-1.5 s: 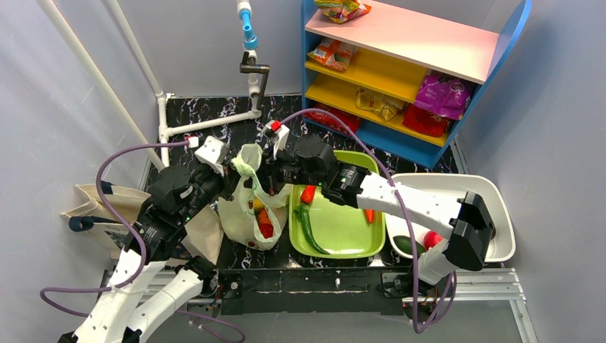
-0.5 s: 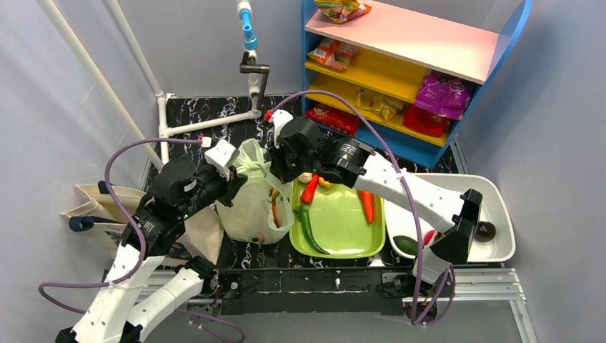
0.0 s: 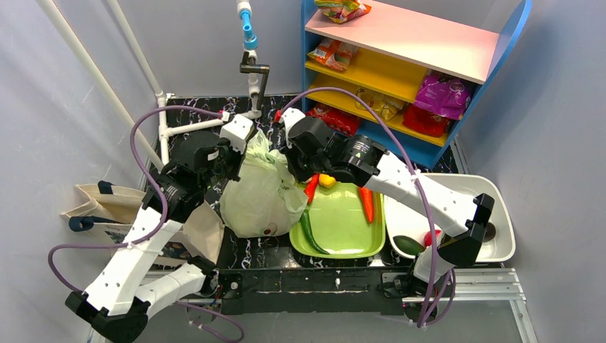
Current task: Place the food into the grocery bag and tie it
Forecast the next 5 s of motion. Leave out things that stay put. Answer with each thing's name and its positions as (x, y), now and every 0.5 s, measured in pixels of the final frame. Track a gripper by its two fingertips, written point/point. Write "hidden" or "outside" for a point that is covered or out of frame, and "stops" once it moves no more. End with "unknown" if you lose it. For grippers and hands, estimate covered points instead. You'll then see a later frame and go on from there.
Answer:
light green plastic bag: (261, 191) (262, 191) (263, 190) (263, 197) (265, 197) (269, 201) stops
robot's left gripper: (244, 154)/(244, 154) (246, 146)/(246, 146) (239, 158)/(239, 158) (240, 171)/(240, 171) (220, 158)/(238, 166) (234, 155)/(244, 169) (242, 180)/(250, 198) (267, 185)/(269, 202) (271, 184)/(273, 196) (271, 190)/(271, 190) (254, 174)/(254, 174)
robot's right gripper: (290, 168)/(290, 168) (299, 175)/(299, 175) (308, 184)/(308, 184) (314, 202)/(314, 202) (316, 199)/(316, 199) (328, 211)/(328, 211) (329, 209)/(329, 209) (329, 210)/(329, 210) (330, 209)/(330, 209) (330, 209)/(330, 209) (329, 198)/(329, 198)

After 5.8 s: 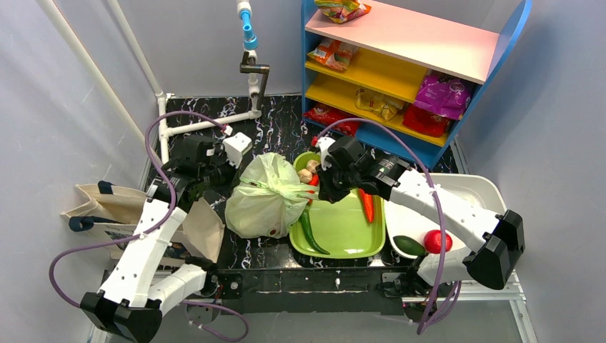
light green plastic bag: (267, 199) (264, 194) (260, 186) (257, 178) (259, 157) (266, 131) (263, 151) (260, 181) (257, 211) (255, 216) (255, 218)
robot's left gripper: (238, 180)/(238, 180) (234, 164)/(234, 164) (207, 123)/(207, 123) (213, 159)/(213, 159) (212, 157)/(212, 157) (206, 101)/(206, 101) (185, 119)/(215, 121) (148, 152)/(186, 148) (192, 175)/(223, 176) (163, 186)/(196, 170) (151, 205)/(178, 181)
robot's right gripper: (322, 198)/(322, 198) (321, 190)/(321, 190) (295, 153)/(295, 153) (298, 172)/(298, 172) (296, 166)/(296, 166) (293, 115)/(293, 115) (297, 142)/(308, 141) (293, 146)/(310, 145) (302, 158)/(320, 157) (298, 152)/(315, 150) (301, 160)/(317, 160)

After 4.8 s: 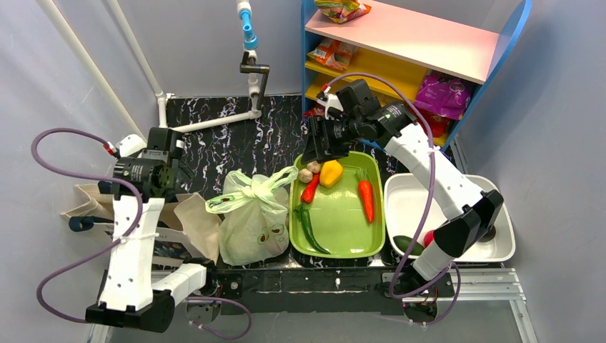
light green plastic bag: (254, 218) (256, 219) (262, 226) (270, 239) (271, 243) stops
beige canvas tote bag: (151, 226) (151, 219) (163, 211) (189, 203) (205, 195) (209, 193) (209, 177) (208, 163) (208, 165) (209, 168) (218, 168)
robot's left gripper: (151, 206)/(178, 182) (171, 201)/(172, 200) (190, 190)/(190, 189) (197, 212)/(220, 210) (142, 201)/(176, 186) (170, 191)/(195, 180) (193, 161)/(193, 161) (200, 175)/(200, 175) (195, 154)/(195, 154) (173, 145)/(191, 139) (189, 173)/(190, 172)
robot's right gripper: (302, 161)/(318, 161) (311, 175)/(327, 175) (312, 177)/(328, 176) (312, 180)/(327, 180) (306, 176)/(322, 176) (308, 178)/(323, 178) (310, 181)/(325, 179) (309, 181)/(324, 180) (306, 167)/(321, 166) (306, 154)/(322, 154) (308, 146)/(325, 147)

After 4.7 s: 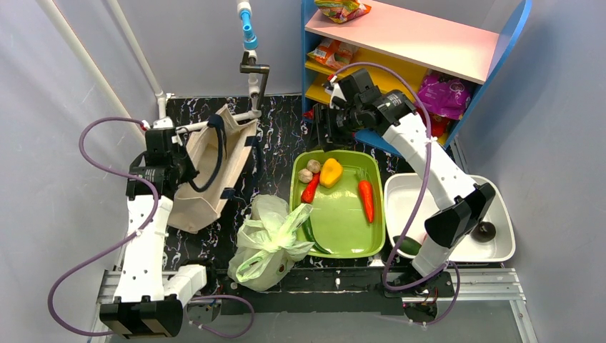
beige canvas tote bag: (212, 171) (221, 166) (230, 162) (220, 178) (212, 187) (212, 188) (214, 188) (221, 185) (225, 183) stops
multicoloured snack packet: (342, 9) (342, 9) (342, 9) (342, 9) (341, 9) (341, 8) (342, 8) (340, 12) (306, 63) (275, 113) (258, 131)
robot's left gripper: (188, 172)/(190, 171) (189, 171)/(189, 171) (213, 149)/(213, 149) (200, 184)/(200, 184) (200, 187)/(200, 187) (205, 185)/(205, 185) (207, 184)/(207, 184) (214, 179)/(214, 179) (219, 176)/(219, 176) stops
robot's right gripper: (307, 148)/(324, 149) (346, 108)/(369, 115) (352, 66)/(376, 74) (347, 12)/(371, 14) outside/(374, 5) outside/(366, 1) (360, 0)/(360, 0) (357, 0)/(357, 0) (306, 67)/(306, 67) (274, 109)/(274, 109) (253, 118)/(253, 118)

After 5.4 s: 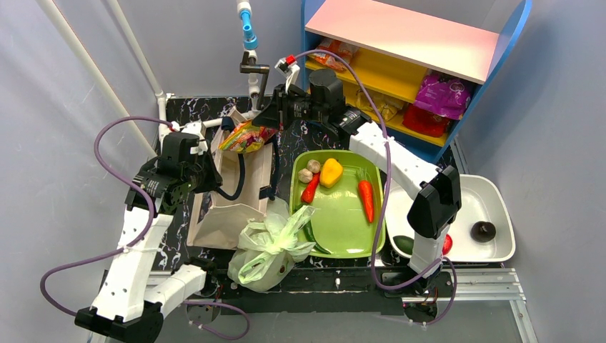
multicoloured snack packet: (247, 136) (255, 163) (244, 182) (239, 186) stops
robot's left gripper: (221, 178)/(221, 178) (221, 178)/(221, 178) (219, 178)/(220, 178) (219, 180)/(219, 180) (217, 181)/(217, 181) (215, 182)/(215, 182) (213, 182)/(213, 182) (213, 181)/(213, 181) (211, 184)/(211, 184) (210, 187)/(210, 187) (210, 190)/(210, 190)
robot's right gripper: (252, 121)/(252, 121) (260, 146)/(260, 146) (257, 147)/(264, 139) (275, 101)/(292, 93) (322, 68)/(346, 67) (329, 66)/(350, 67) (327, 65)/(346, 67) (336, 67)/(355, 73) (333, 56)/(350, 63) (336, 64)/(354, 69) (332, 57)/(347, 60)

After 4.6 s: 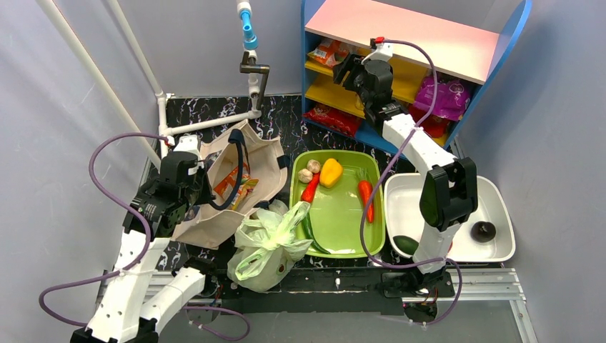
orange snack packet: (331, 53) (330, 53) (330, 54) (328, 56) (316, 70) (305, 102) (285, 134) (256, 153) (239, 165) (239, 171) (240, 177)
robot's left gripper: (209, 187)/(210, 187) (210, 189)/(210, 189) (210, 190)/(210, 190) (210, 189)/(210, 189) (210, 185)/(211, 185) (212, 178)/(212, 178) (214, 174)/(214, 174) (211, 173)/(211, 173) (207, 182)/(207, 182) stops
robot's right gripper: (336, 65)/(354, 70) (332, 57)/(347, 60) (333, 62)/(342, 65) (335, 64)/(335, 64) (320, 80)/(320, 80) (314, 97)/(314, 97) (288, 128)/(288, 128) (241, 143)/(241, 143) (223, 171)/(229, 167) (239, 168)/(253, 158) (282, 180)/(298, 172)

